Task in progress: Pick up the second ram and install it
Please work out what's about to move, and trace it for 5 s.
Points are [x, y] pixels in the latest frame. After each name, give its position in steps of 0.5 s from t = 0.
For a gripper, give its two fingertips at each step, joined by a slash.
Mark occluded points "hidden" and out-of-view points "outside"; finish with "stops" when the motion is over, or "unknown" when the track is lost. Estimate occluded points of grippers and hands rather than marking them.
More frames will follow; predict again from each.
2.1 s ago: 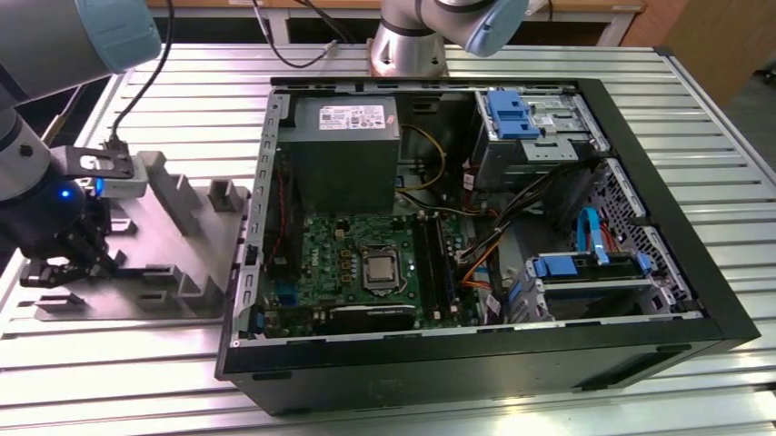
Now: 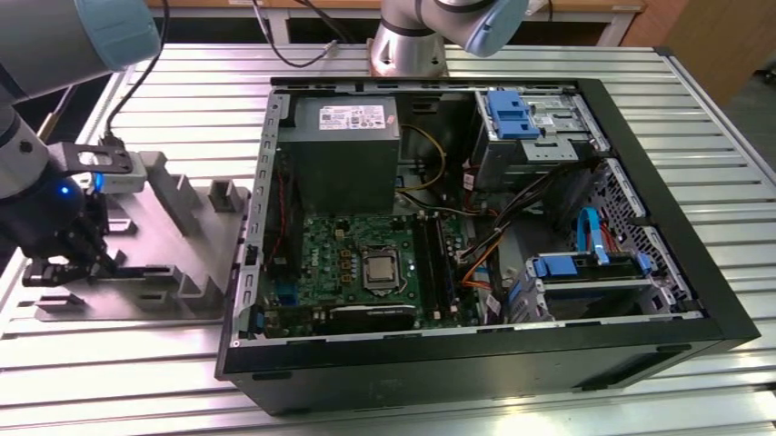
blue RAM stick: [112, 272] [104, 266] [94, 257] [82, 245] [72, 233] [61, 221] [51, 209] [40, 197] [27, 186] [14, 174] [13, 170]
gripper: [103, 274]/[103, 275] [95, 267]/[94, 268] [85, 258]/[84, 259] [73, 248]/[73, 249] [60, 237]/[60, 238] [46, 225]/[46, 226] [31, 211]/[30, 213] [14, 197]/[13, 198] outside outside outside

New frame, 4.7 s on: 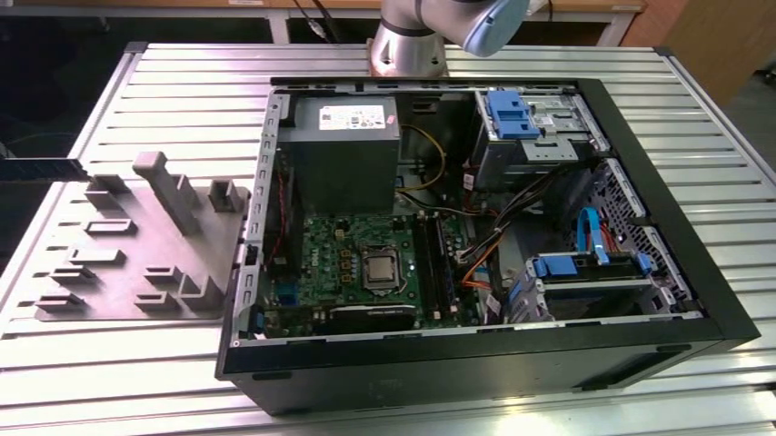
blue RAM stick: [8, 170] [18, 170] [39, 169] [65, 168] [90, 168] [118, 168] [147, 167] [173, 167] [198, 167] [224, 166] [249, 166]
gripper: outside outside [18, 170]/[17, 171] [47, 169]/[47, 170] [76, 168]/[76, 169] [105, 167]/[104, 169] [132, 167]/[132, 168] [160, 167]/[159, 168] [187, 166]/[186, 167] [213, 166]/[213, 167] [239, 166]/[239, 167]

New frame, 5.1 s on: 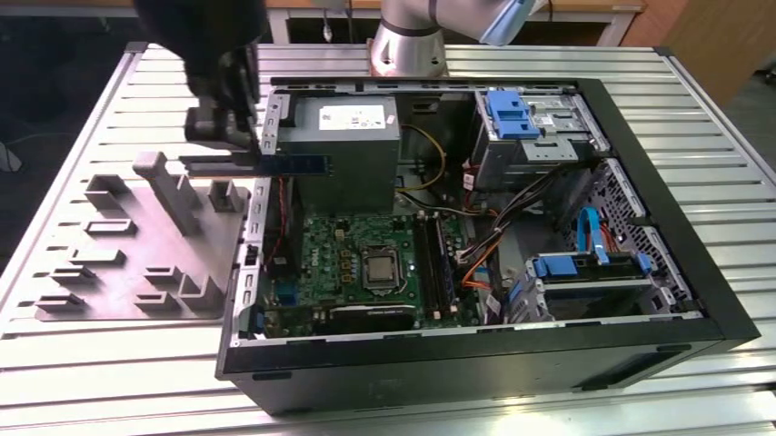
blue RAM stick: [255, 166] [281, 166] [306, 165] [330, 165] [352, 165] [374, 166] [383, 171] [386, 177] [388, 183] [388, 189] [388, 194]
gripper: [244, 166]/[244, 167] [270, 165]/[270, 166] [295, 165]/[295, 166] [320, 164]/[320, 165] [344, 164]/[344, 165] [366, 165]/[366, 166] [373, 171]/[373, 172] [375, 177]/[375, 178] [376, 183]/[376, 184] [377, 188]/[377, 189] [378, 194]/[378, 195]

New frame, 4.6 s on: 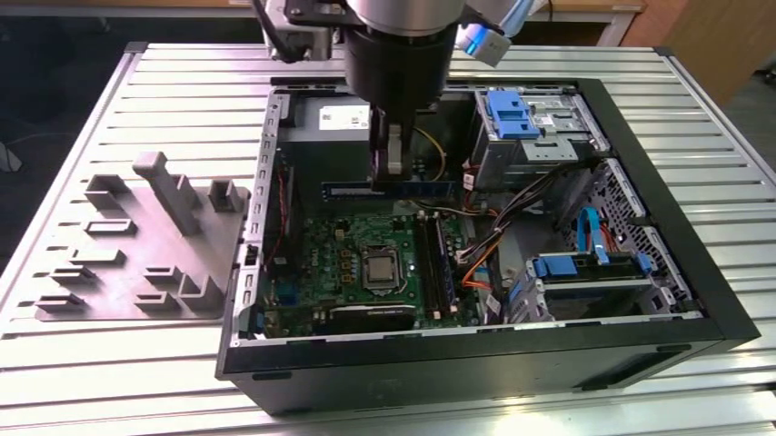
blue RAM stick: [388, 190] [388, 195] [388, 201] [387, 206] stops
gripper: [377, 190]/[377, 191] [378, 195]/[378, 196] [378, 200]/[378, 201] [379, 206]/[379, 207] stops

